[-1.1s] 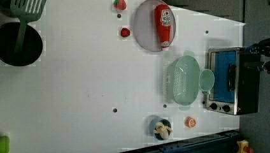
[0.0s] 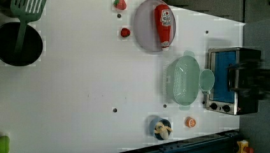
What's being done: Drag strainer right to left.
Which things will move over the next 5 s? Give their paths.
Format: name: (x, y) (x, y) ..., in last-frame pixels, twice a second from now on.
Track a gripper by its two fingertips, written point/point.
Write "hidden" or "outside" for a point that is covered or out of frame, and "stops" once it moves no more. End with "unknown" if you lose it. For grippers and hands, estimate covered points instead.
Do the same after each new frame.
green oval strainer: (183, 80) (183, 80) (183, 80) (180, 80) (172, 79) (159, 77) (141, 78) (130, 81) (119, 78) (109, 77) (107, 79)
black robot gripper: (228, 68)/(230, 89) (179, 85)/(184, 102) (174, 75)/(174, 93) (172, 76)/(172, 94) (164, 74)/(164, 93) (149, 72)/(149, 92) (128, 74)/(131, 95) (117, 74)/(120, 95) (106, 68)/(107, 91) (95, 69)/(96, 92) (115, 67)/(119, 91)

